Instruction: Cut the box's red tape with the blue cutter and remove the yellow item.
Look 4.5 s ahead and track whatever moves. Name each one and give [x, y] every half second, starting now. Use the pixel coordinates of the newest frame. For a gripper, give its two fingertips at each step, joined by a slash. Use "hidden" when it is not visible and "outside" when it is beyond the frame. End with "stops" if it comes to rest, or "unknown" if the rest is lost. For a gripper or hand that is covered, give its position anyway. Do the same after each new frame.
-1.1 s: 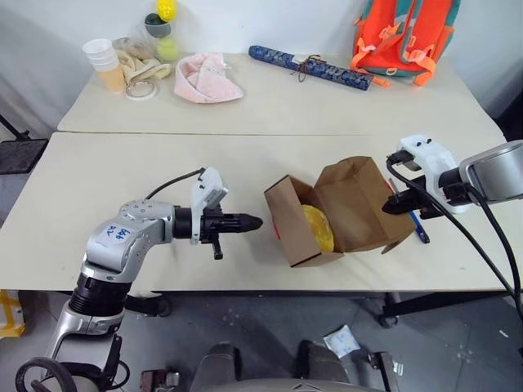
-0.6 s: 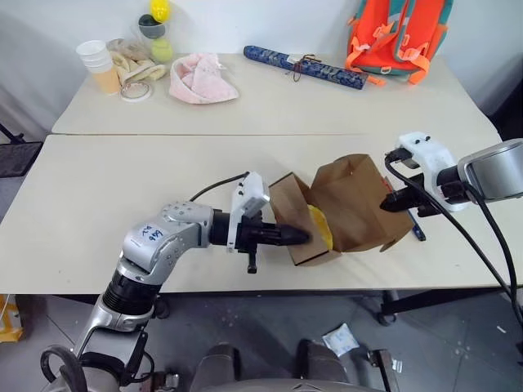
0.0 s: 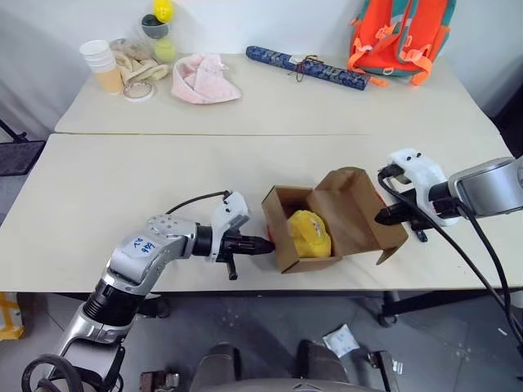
brown cardboard box: [332, 220] [324, 217] [328, 212] [328, 212] [328, 212] [328, 212] [332, 212] [348, 211] [344, 210] [339, 209]
yellow plush toy: [307, 235] [302, 229] [289, 231] [289, 231] [289, 231] [290, 231] [298, 230] [335, 208] [237, 203] [138, 197]
left gripper: [275, 246]/[274, 247] [272, 240]/[271, 243] [226, 231]/[235, 253] [198, 213]/[207, 241] [207, 196]/[212, 228] [298, 194]/[298, 226] [300, 214]/[295, 234] [334, 198]/[332, 206] [233, 196]/[235, 202] [132, 193]/[137, 198]
right gripper: [377, 216]/[374, 220] [365, 216]/[363, 220] [394, 195]/[360, 217] [393, 197]/[378, 236] [392, 202]/[387, 256] [389, 199]/[381, 254] [387, 202]/[376, 257] [387, 202]/[373, 255] [348, 194]/[335, 247] [308, 185]/[296, 240]

